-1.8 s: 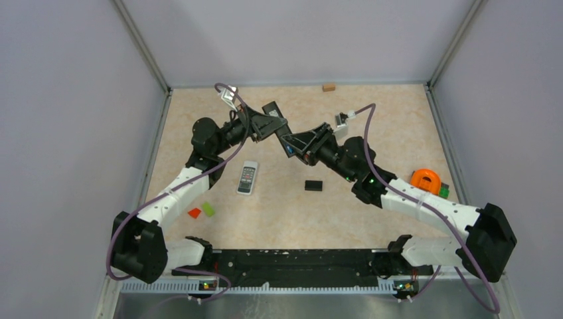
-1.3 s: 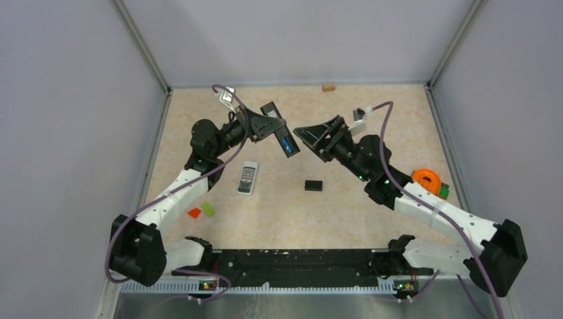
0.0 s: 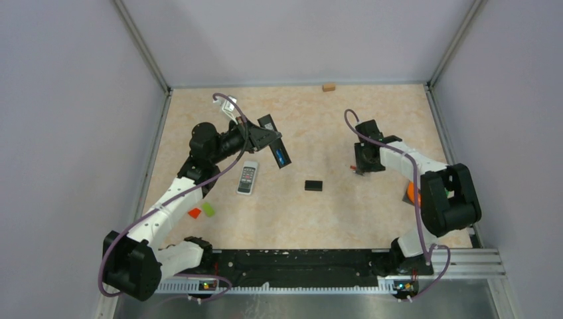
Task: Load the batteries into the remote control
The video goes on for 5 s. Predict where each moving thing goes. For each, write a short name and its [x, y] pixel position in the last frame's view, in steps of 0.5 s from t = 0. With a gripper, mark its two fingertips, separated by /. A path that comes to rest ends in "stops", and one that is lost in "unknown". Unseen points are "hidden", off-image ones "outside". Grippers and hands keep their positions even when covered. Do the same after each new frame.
black remote control: [274, 141] [274, 141] [274, 141] [274, 141] [275, 142] [280, 143] [284, 144] [287, 145] stops
small battery: hidden hidden hidden [366, 167] [366, 167] [352, 147] [329, 144] [304, 155] [299, 158] stops
robot's left gripper: [279, 133]/[280, 133] [279, 133]/[280, 133] [279, 133]/[280, 133] [279, 133]/[280, 133] [279, 134]/[281, 134] [283, 135]/[284, 134] [290, 138]/[291, 137] [292, 138]/[293, 137] stops
robot's right gripper: [363, 171]/[374, 170] [367, 172]/[375, 171] [365, 167]/[370, 167] [366, 165]/[371, 165] [367, 164]/[369, 164] [358, 140]/[360, 140] [316, 159]/[317, 158] [304, 155]/[305, 154] [296, 161]/[298, 161] stops

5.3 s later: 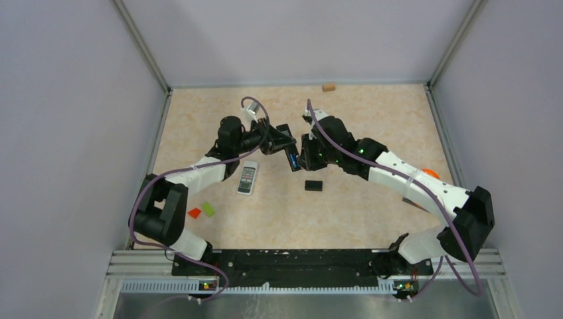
black remote control: [289, 147] [289, 147] [289, 147] [289, 143] [289, 136] stops
small battery: [296, 160] [296, 160] hidden hidden [296, 145] stops
robot's left gripper: [295, 141]/[295, 140] [294, 141]/[295, 140] [295, 141]/[296, 139] [295, 136]/[295, 134] [294, 129]/[294, 126] stops
robot's right gripper: [299, 163]/[301, 162] [297, 163]/[300, 162] [290, 160]/[302, 158] [293, 147]/[307, 146] [301, 145]/[312, 147] [304, 141]/[308, 143] [302, 140]/[304, 141] [299, 140]/[307, 144] [298, 142]/[304, 145] [296, 142]/[301, 146] [293, 141]/[300, 147]

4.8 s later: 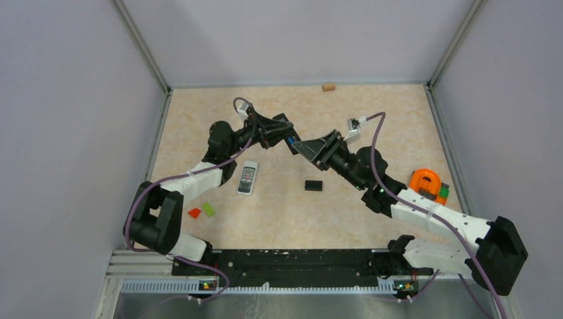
black remote control: [288, 134] [288, 137] [288, 139] [289, 142] [286, 143] [284, 145] [281, 145] [271, 145] [258, 145] [245, 145] [249, 147]
small battery: [294, 143] [294, 147] [295, 150] [295, 153] [291, 155] [289, 157] [287, 157] [278, 157] [267, 158] [257, 159] [260, 160]
robot's left gripper: [293, 127]/[292, 124] [294, 132]/[294, 130] [294, 133]/[294, 130] [294, 134]/[294, 132] [292, 136]/[292, 135] [291, 135]/[291, 134] [285, 136]/[286, 135] [279, 135]/[280, 134] [252, 137]/[254, 136] [243, 138]/[245, 137] [242, 137]/[244, 136]
robot's right gripper: [294, 142]/[298, 146] [295, 140]/[300, 144] [294, 146]/[297, 148] [294, 149]/[295, 150] [289, 151]/[295, 153] [279, 159]/[279, 159] [278, 162]/[278, 162] [282, 164]/[286, 159] [308, 175]/[319, 163] [320, 189]/[328, 175] [317, 192]/[322, 179]

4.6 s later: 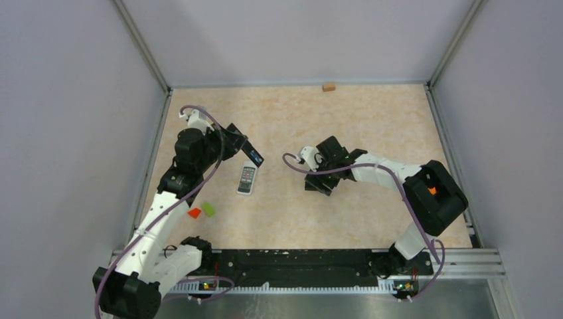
black remote control: [245, 145] [250, 148] [255, 151] [259, 153] [276, 151] [283, 150] [284, 149] [283, 149] [275, 150] [267, 151] [264, 152]
black battery cover: [313, 185] [312, 182] [311, 179] [311, 176] [308, 163] [299, 166] [301, 172] [310, 198] [310, 199] [310, 199] [308, 192]
small battery: [257, 159] [261, 161] [265, 163] [269, 166] [285, 163] [292, 161] hidden [291, 161] [284, 162] [277, 163] [274, 162]
robot's left gripper: [243, 138]/[245, 137] [243, 137]/[245, 136] [243, 137]/[246, 136] [258, 146]/[259, 145] [277, 144]/[279, 143] [284, 143]/[286, 142] [285, 141]/[286, 141] [282, 142]/[284, 141] [268, 144]/[270, 144] [265, 146]/[267, 145] [263, 144]/[265, 143]
robot's right gripper: [320, 190]/[327, 177] [317, 190]/[321, 179] [318, 188]/[321, 180] [315, 183]/[320, 176] [309, 170]/[317, 166] [299, 174]/[307, 170] [295, 169]/[303, 165] [295, 168]/[301, 165] [306, 179]/[316, 175] [314, 193]/[319, 190] [314, 188]/[314, 187]

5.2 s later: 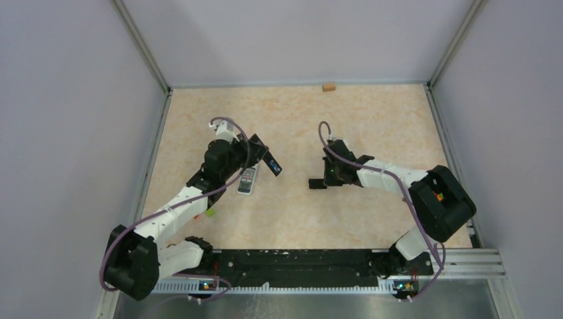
black remote control: [266, 155] [267, 157] [266, 157] [265, 157] [258, 155] [235, 153] [235, 154] [240, 153] [251, 149] [259, 143] [258, 140]
black battery cover: [318, 183] [316, 183] [315, 185] [313, 188] [310, 191] [313, 193] hidden hidden [297, 164] [275, 140] [268, 135]
small battery: [275, 167] [276, 168] [275, 168] [274, 168] [268, 166] [247, 162] [248, 164] [252, 164] [264, 159] [273, 153] [272, 150]
robot's left gripper: [264, 148]/[267, 147] [266, 150]/[268, 149] [264, 149]/[266, 149] [264, 150]/[266, 150] [256, 149]/[259, 148] [230, 147]/[232, 145] [231, 149]/[233, 147] [233, 149]/[235, 147] [251, 144]/[252, 143] [258, 134]/[259, 133] [256, 131]/[256, 130]
robot's right gripper: [325, 182]/[325, 182] [322, 178]/[329, 182] [327, 166]/[328, 166] [320, 182]/[320, 181] [305, 188]/[311, 185] [315, 198]/[318, 190] [314, 201]/[315, 194] [311, 197]/[311, 197] [293, 158]/[293, 157] [269, 140]/[269, 140] [267, 132]/[267, 132]

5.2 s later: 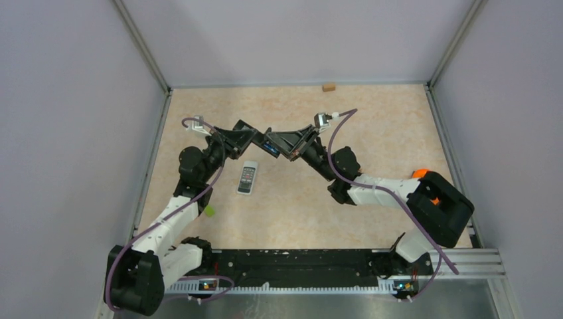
black battery cover: [268, 134] [270, 135] [270, 136] [272, 139] [272, 143] stops
robot's right gripper: [266, 133]/[266, 133] [269, 134]/[268, 134] [268, 133]/[268, 134] [273, 137]/[273, 138] [276, 143]/[276, 144] [279, 147]/[279, 150] [281, 147]/[281, 151] [282, 149]/[281, 152] [281, 149]/[282, 157] [279, 144]/[281, 153] [271, 149]/[272, 152]

